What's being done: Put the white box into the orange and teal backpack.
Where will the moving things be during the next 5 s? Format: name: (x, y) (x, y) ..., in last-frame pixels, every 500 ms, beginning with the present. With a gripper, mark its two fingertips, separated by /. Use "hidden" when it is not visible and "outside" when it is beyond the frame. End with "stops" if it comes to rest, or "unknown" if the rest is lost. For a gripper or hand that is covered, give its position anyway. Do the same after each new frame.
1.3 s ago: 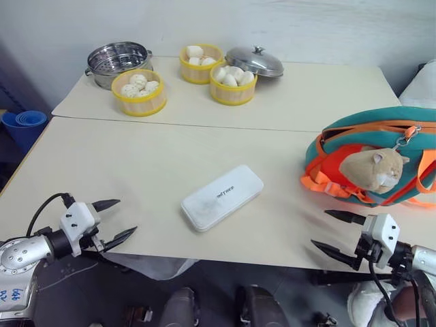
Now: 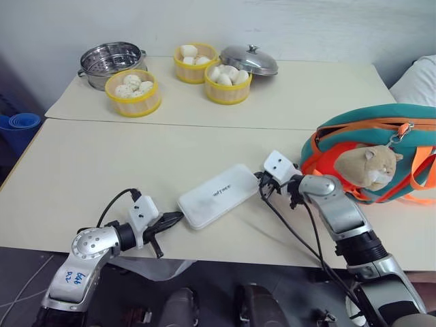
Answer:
white flat box: (219, 196) (232, 204) (236, 207) (236, 207) (230, 204) (220, 207) (230, 216) (229, 224) (193, 187) (172, 166) (181, 157)
orange and teal backpack: (383, 156) (383, 156) (383, 156) (383, 156) (383, 156) (383, 156) (383, 156) (381, 152) (353, 146) (317, 167) (298, 181)
tan plush zipper charm: (373, 170) (373, 170) (373, 170) (373, 170) (373, 170) (373, 170) (373, 170) (369, 164) (290, 124) (271, 169) (260, 197)
left gripper: (183, 213)/(184, 215) (187, 205)/(189, 210) (186, 203)/(181, 208) (195, 196)/(184, 205) (212, 196)/(204, 203) (210, 207)/(206, 208) (213, 223)/(211, 215) (211, 230)/(210, 221) (180, 195)/(177, 191) (157, 178)/(155, 173) (163, 170)/(162, 162)
right gripper: (255, 174)/(254, 176) (278, 208)/(277, 210) (290, 217)/(289, 219) (285, 209)/(284, 212) (273, 203)/(273, 207) (296, 221)/(291, 229) (398, 231)/(375, 243) (376, 183)/(356, 187) (287, 162)/(281, 166) (290, 197)/(285, 202) (290, 218)/(286, 224)

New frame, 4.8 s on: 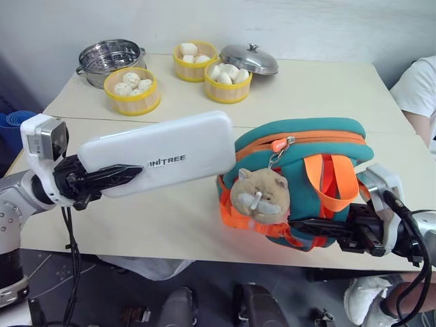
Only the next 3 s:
white flat box: (159, 154) (214, 162) hidden hidden hidden hidden hidden
orange and teal backpack: (296, 179) (301, 183) (307, 174) (298, 170) (297, 168) (295, 168) (293, 168)
tan plush zipper charm: (260, 196) (260, 200) (258, 181) (253, 183) (233, 174) (211, 168) (202, 175)
left gripper: (143, 168)/(141, 162) (194, 172)/(193, 162) (277, 162)/(276, 154) (220, 159)/(214, 192) (212, 163)/(206, 191) (199, 162)/(199, 178) (197, 171)/(200, 181)
right gripper: (292, 217)/(287, 223) (287, 220)/(283, 225) (282, 210)/(277, 215) (278, 200)/(273, 204) (277, 196)/(272, 200) stops

